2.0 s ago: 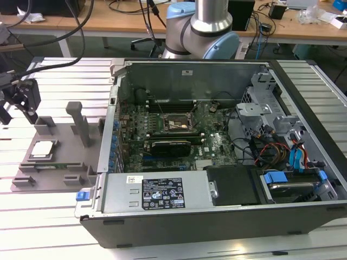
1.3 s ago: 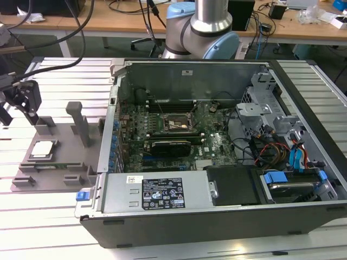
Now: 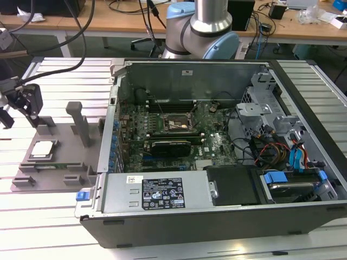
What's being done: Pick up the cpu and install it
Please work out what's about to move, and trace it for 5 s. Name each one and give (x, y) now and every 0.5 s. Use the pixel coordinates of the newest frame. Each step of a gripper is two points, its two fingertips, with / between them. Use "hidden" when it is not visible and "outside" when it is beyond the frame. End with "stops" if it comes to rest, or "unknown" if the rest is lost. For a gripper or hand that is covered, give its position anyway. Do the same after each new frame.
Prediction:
gripper: (38, 128)/(13, 128) (38, 129)/(14, 129) (39, 129)/(15, 130) (39, 130)/(15, 131) (40, 131)/(16, 131) (40, 132)/(16, 132) (41, 132)/(17, 133) (41, 133)/(17, 133) (41, 133)/(18, 134) (43, 135)/(19, 136) (46, 138)/(23, 138)

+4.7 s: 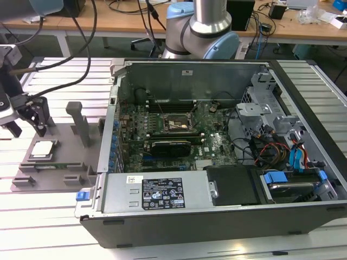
gripper: (44, 137)/(21, 137) (47, 139)/(24, 140) (48, 140)/(26, 142) (50, 142)/(27, 143) (50, 143)/(27, 144) (50, 143)/(27, 145) (50, 144)/(28, 145) stops

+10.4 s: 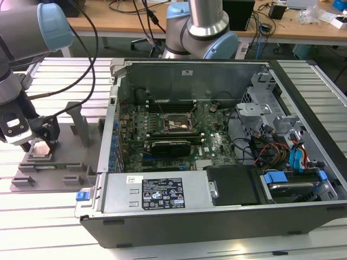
silver square CPU chip: (41, 148) (41, 148) (41, 148) (40, 148) (39, 146) (37, 145) (35, 142) (33, 140) (32, 138) (30, 136) (29, 135)
gripper: (54, 150)/(30, 152) (54, 151)/(30, 153) (52, 152)/(33, 153) (52, 152)/(33, 153) (52, 152)/(33, 153) (51, 150)/(32, 151) (49, 147)/(30, 148) (47, 144)/(28, 145) (46, 142)/(26, 143) (45, 140)/(24, 141) (43, 137)/(23, 139)

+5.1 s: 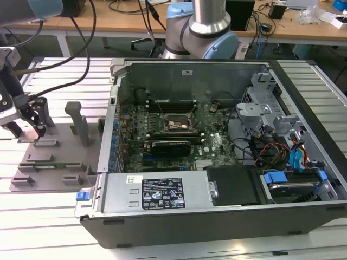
silver square CPU chip: (28, 134) (26, 132) (25, 130) (23, 127) (21, 125) (19, 122) (18, 120) (16, 118) (13, 114) (11, 112) (10, 109)
gripper: (43, 137)/(22, 138) (42, 135)/(21, 137) (41, 133)/(20, 134) (39, 131)/(18, 132) (37, 128)/(16, 129) (35, 125)/(13, 126) (34, 122)/(11, 123) (33, 120)/(10, 121) (31, 118)/(8, 119) (29, 115)/(6, 116) (28, 112)/(4, 113)

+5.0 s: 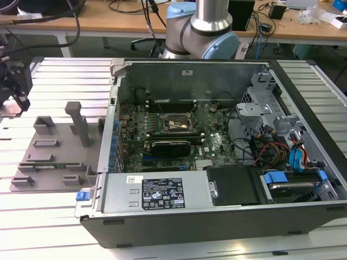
silver square CPU chip: (10, 109) (8, 105) (6, 102) (4, 98) (3, 94) (2, 91) (1, 87) (1, 85) (1, 83) hidden hidden
gripper: (28, 112)/(4, 113) (26, 109)/(2, 110) (24, 107)/outside (23, 104)/outside (21, 101)/outside (18, 97)/outside (16, 94)/outside (14, 90)/outside (13, 88)/outside (11, 85)/outside (10, 83)/outside

